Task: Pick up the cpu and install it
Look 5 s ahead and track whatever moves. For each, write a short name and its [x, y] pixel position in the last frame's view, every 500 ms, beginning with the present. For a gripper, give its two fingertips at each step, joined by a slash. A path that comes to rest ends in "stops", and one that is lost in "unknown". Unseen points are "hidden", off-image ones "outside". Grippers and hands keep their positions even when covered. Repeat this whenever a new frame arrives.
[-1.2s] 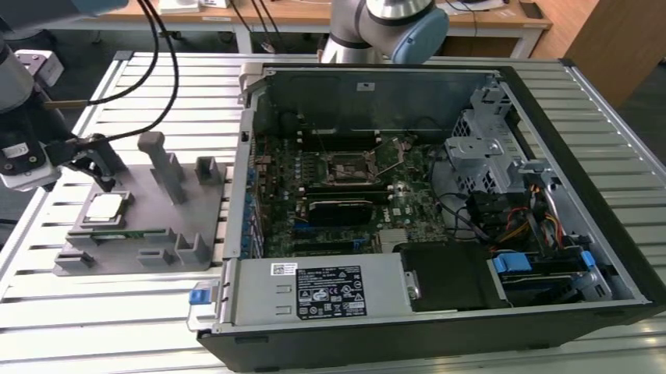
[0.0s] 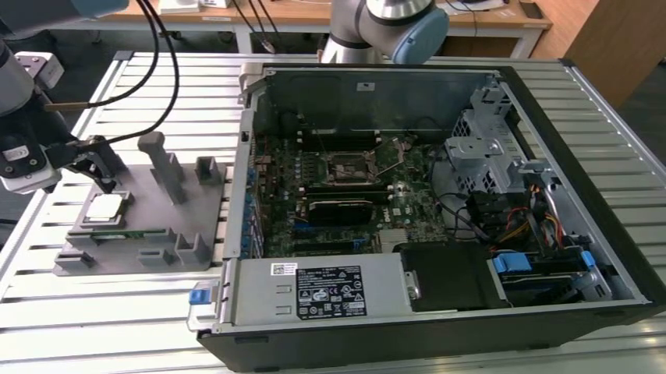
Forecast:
gripper: [111, 193]/[59, 192] [111, 193]/[59, 192] [114, 193]/[63, 193] [114, 193]/[63, 193] [114, 196]/[68, 195] [114, 197]/[68, 196] [114, 197]/[69, 196] [115, 198]/[70, 198] [117, 200]/[72, 200] stops

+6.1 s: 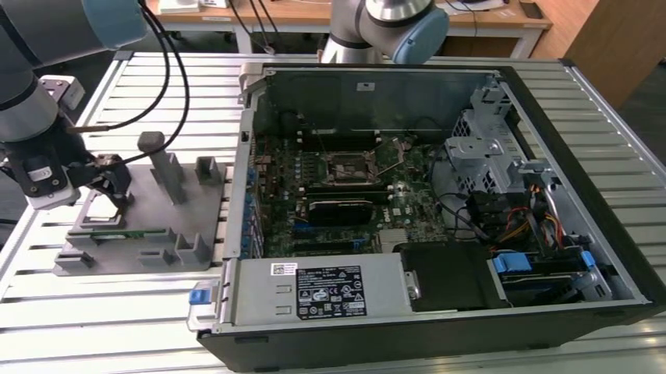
gripper: [122, 206]/[78, 205] [123, 207]/[80, 206] [125, 209]/[82, 208] [124, 208]/[81, 207] [125, 210]/[83, 208] [126, 211]/[84, 209] [123, 211]/[89, 210] stops

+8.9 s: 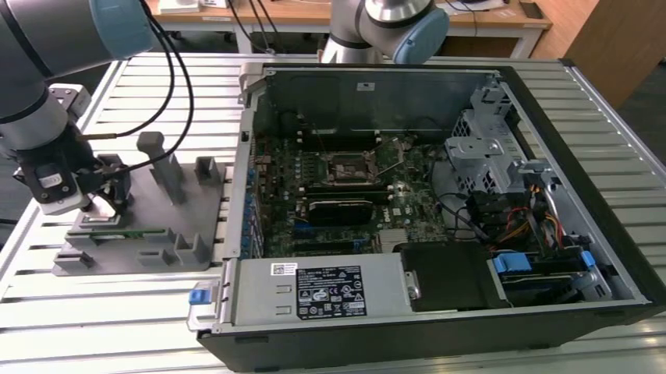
square silver CPU: [102, 207] [99, 204] [96, 202] [93, 199] [90, 196] [85, 191] [83, 189] [80, 186] [78, 183] [75, 180] [73, 178]
gripper: [121, 212]/[92, 211] [118, 207]/[89, 206] [115, 203]/[85, 202] [114, 202]/[84, 201] [113, 201]/[83, 200] [109, 196]/[78, 194] [107, 193]/[76, 192] [105, 190]/[74, 189] [103, 187]/[71, 186] [101, 185]/[69, 183] [99, 183]/[67, 181]

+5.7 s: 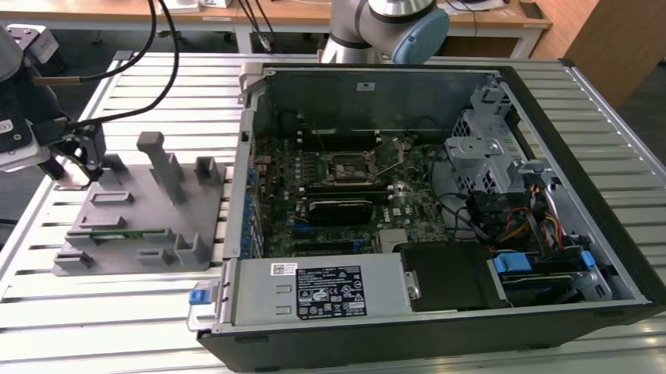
square silver CPU: [71, 176] [69, 174] [68, 172] [68, 172] [67, 170] [65, 168] [64, 166] [63, 164] [61, 163] [60, 161] [58, 158]
gripper: [98, 180]/[65, 179] [96, 178]/[64, 177] [95, 177]/[63, 175] [95, 176]/[62, 174] [93, 174]/[60, 172] [92, 172]/[59, 170] [91, 170]/[58, 169] [90, 169]/[56, 167] [88, 167]/[55, 165] [87, 165]/[53, 163] [85, 163]/[51, 161]

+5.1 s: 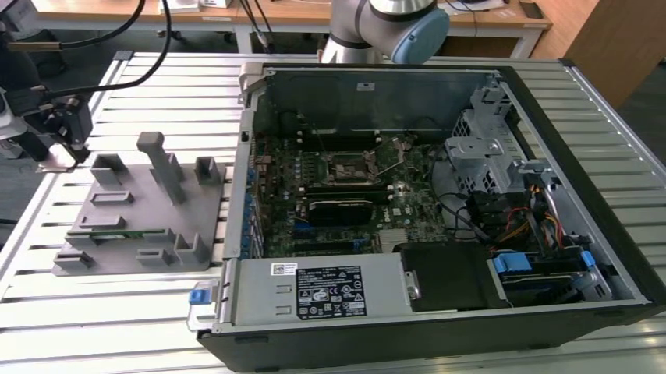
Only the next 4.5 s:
square silver CPU: [57, 158] [53, 153] [50, 150] [46, 144] [41, 138] [35, 132] [29, 125] [23, 118] [23, 113] [33, 112]
gripper: [85, 162]/[51, 160] [82, 158]/[48, 157] [79, 154]/[44, 152] [75, 149]/[39, 147] [71, 143]/[35, 141] [67, 137]/[30, 135] [63, 131]/[25, 129] [58, 123]/[19, 121] [55, 118]/[16, 116] [67, 118]/[28, 116]

